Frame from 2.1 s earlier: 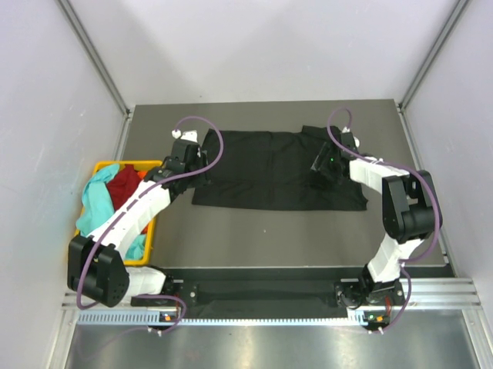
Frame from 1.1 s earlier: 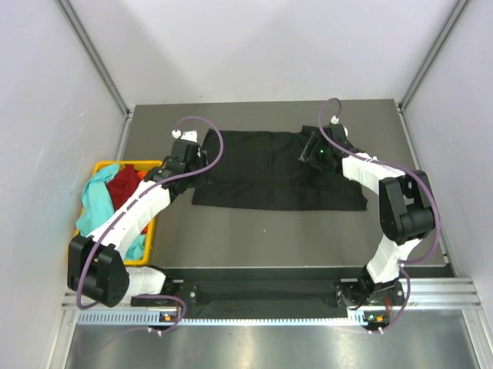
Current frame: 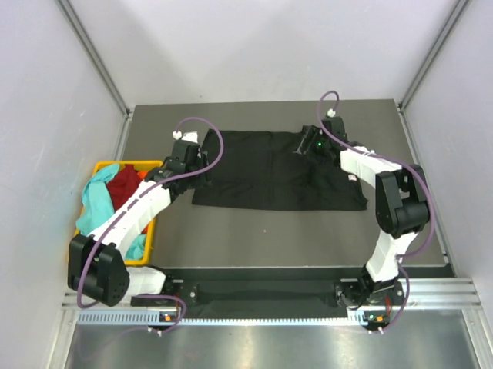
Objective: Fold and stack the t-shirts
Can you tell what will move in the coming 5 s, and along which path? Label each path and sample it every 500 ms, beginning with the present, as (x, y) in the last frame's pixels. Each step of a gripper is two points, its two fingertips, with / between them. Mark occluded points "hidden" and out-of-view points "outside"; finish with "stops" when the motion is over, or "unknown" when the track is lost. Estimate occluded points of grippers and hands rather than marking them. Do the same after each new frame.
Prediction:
black t-shirt: (280, 170) (280, 170) (280, 170) (280, 170) (280, 170) (280, 170) (280, 170) (280, 170) (281, 171) (282, 181) (282, 181)
robot's left gripper: (199, 181)/(211, 179) (200, 181)/(211, 179) (200, 181)/(211, 179) (204, 182)/(215, 181) (218, 189)/(228, 187) (199, 198)/(209, 194) (190, 203)/(201, 198) (194, 204)/(197, 203) (194, 205)/(194, 205) (195, 223)/(196, 222) (193, 162)/(201, 158)
robot's right gripper: (296, 151)/(308, 157) (305, 162)/(317, 169) (291, 159)/(303, 166) (286, 157)/(299, 164) (344, 185)/(349, 188) (364, 204)/(370, 209) (362, 203)/(368, 209) (365, 207)/(366, 208) (370, 206)/(370, 206) (372, 219)/(373, 220) (367, 184)/(376, 193)

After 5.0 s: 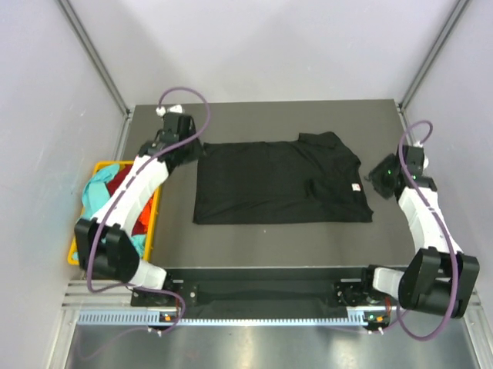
black t-shirt: (282, 181) (282, 181) (282, 181) (282, 181) (282, 181) (282, 181) (282, 181) (282, 182) (283, 184) (283, 190) (283, 193)
robot's left gripper: (193, 156)/(202, 153) (201, 146)/(209, 144) (205, 146)/(211, 145) (204, 144)/(210, 143) (207, 141)/(209, 140) (202, 141)/(208, 140) (203, 143)/(207, 142) (205, 144)/(205, 144) (202, 143)/(202, 143) (202, 160)/(202, 160) (200, 170)/(200, 170)
robot's right gripper: (366, 178)/(374, 187) (332, 140)/(340, 147) (329, 142)/(336, 148) (327, 144)/(332, 149) (328, 143)/(330, 145) (328, 144)/(328, 144) (327, 140)/(327, 140) (336, 133)/(336, 133) (353, 140)/(353, 140) (360, 159)/(360, 159) (364, 179)/(364, 179)

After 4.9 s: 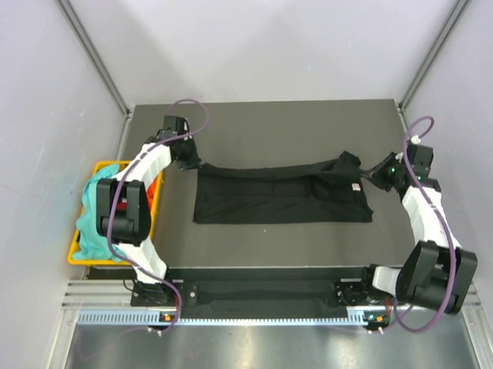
robot's left gripper: (200, 167)/(200, 167) (202, 191)/(202, 191) (197, 194)/(199, 193) (198, 176)/(205, 174) (204, 173)/(207, 173) (206, 171)/(206, 171) (202, 169)/(202, 169) (196, 164)/(202, 163) (209, 164)/(214, 163) (210, 173)/(216, 172) (208, 173)/(213, 172)
robot's right gripper: (364, 175)/(364, 175) (360, 199)/(360, 199) (359, 202)/(361, 204) (358, 182)/(366, 188) (353, 172)/(359, 177) (352, 170)/(353, 171) (353, 173)/(353, 173) (356, 164)/(358, 166) (359, 168)/(367, 173) (313, 197)/(316, 197) (317, 202)/(320, 201)

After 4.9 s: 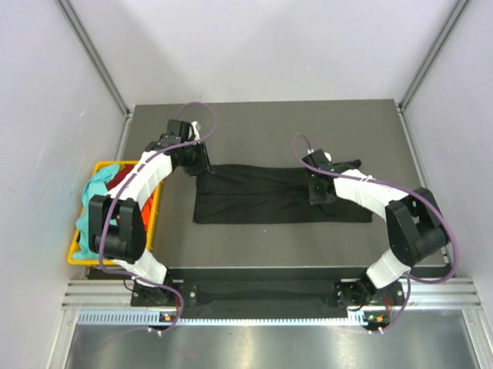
robot's right gripper: (316, 202)/(319, 202) (317, 201)/(322, 201) (319, 202)/(319, 202) (317, 199)/(317, 199) (316, 197)/(316, 197) (321, 198)/(321, 198) (328, 195)/(333, 196) (302, 193)/(307, 192) (309, 196)/(313, 194) (314, 199)/(318, 196) (318, 200)/(319, 200)

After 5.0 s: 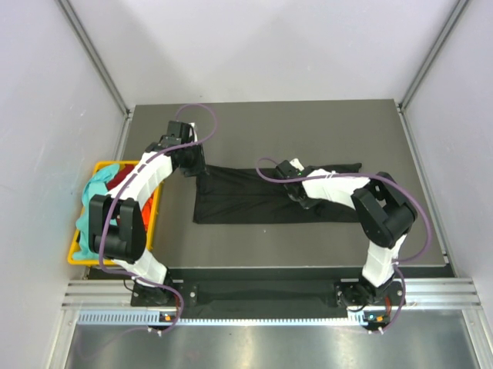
robot's left gripper: (202, 174)/(208, 173) (205, 174)/(211, 173) (207, 175)/(213, 174) (213, 179)/(218, 177) (209, 175)/(214, 174) (207, 174)/(211, 172) (206, 171)/(211, 170) (211, 171)/(217, 170) (208, 181)/(214, 179) (206, 182)/(211, 180) (204, 181)/(210, 180)
robot's right gripper: (319, 200)/(319, 200) (312, 196)/(312, 196) (306, 201)/(313, 198) (336, 177)/(344, 178) (352, 170)/(361, 173) (359, 163)/(359, 163) (358, 156)/(365, 159) (345, 161)/(351, 163) (304, 196)/(308, 194) (310, 196)/(316, 194) (315, 198)/(317, 196)

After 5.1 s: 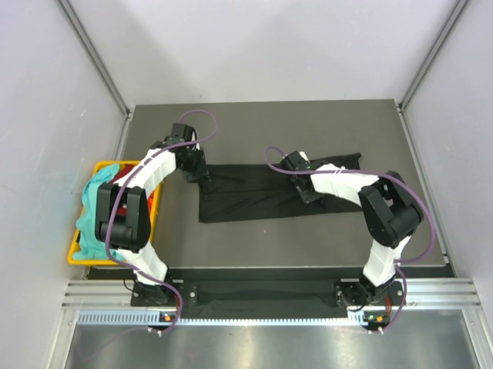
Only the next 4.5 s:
robot's left gripper: (204, 181)/(210, 180) (204, 181)/(209, 180) (204, 181)/(209, 180) (208, 171)/(214, 169) (207, 177)/(212, 175) (205, 169)/(205, 169) (201, 163)/(204, 162) (199, 171)/(206, 170) (208, 189)/(210, 189) (203, 189)/(203, 189)
robot's right gripper: (316, 197)/(317, 196) (313, 192)/(313, 192) (308, 195)/(311, 194) (328, 180)/(336, 181) (355, 163)/(361, 167) (356, 159)/(356, 159) (354, 154)/(357, 156) (360, 153)/(367, 158) (354, 180)/(361, 184) (357, 184)/(361, 187)

